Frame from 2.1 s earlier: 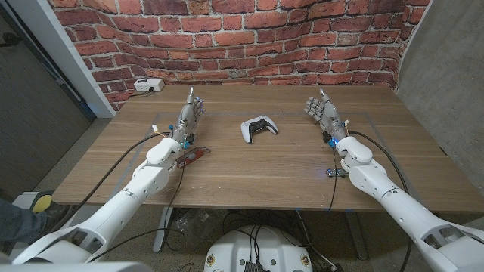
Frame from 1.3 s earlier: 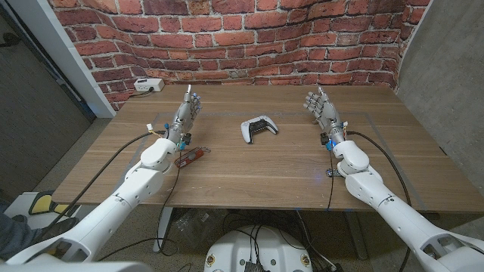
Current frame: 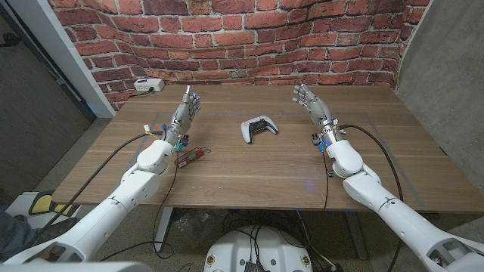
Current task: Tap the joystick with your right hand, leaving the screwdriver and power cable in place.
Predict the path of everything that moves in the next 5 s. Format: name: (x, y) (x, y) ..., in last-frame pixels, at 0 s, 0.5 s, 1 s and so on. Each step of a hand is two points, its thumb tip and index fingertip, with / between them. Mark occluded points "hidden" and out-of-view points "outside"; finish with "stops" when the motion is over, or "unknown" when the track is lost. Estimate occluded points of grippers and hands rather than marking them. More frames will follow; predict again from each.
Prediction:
right robot hand: (303, 85)/(295, 86) (297, 85)/(292, 84) (285, 91)/(286, 85) (277, 95)/(281, 87) (271, 99)/(276, 88) (266, 104)/(271, 91) (263, 106)/(269, 93) (261, 109)/(268, 94) (261, 110)/(267, 94) (260, 113)/(266, 97) (260, 115)/(266, 100)

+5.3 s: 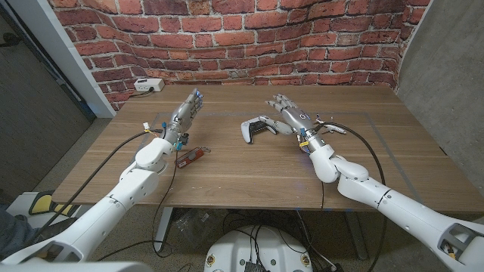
right robot hand: (259, 117)/(265, 102) (258, 119)/(264, 105) (256, 122)/(263, 108) (255, 124)/(262, 110) (255, 126)/(262, 113) (255, 127)/(263, 115) (256, 129)/(263, 117) stops

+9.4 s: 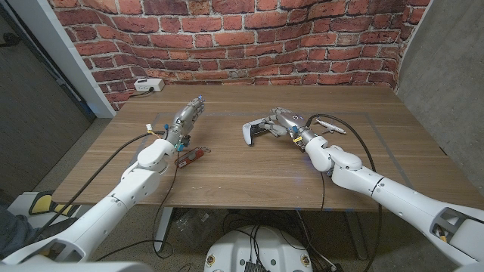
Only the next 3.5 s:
right robot hand: (258, 125)/(265, 120) (258, 125)/(265, 120) (258, 125)/(265, 120) (259, 122)/(265, 116) (261, 120)/(266, 110) (264, 112)/(269, 102) (273, 98)/(276, 93) (279, 90)/(281, 88)

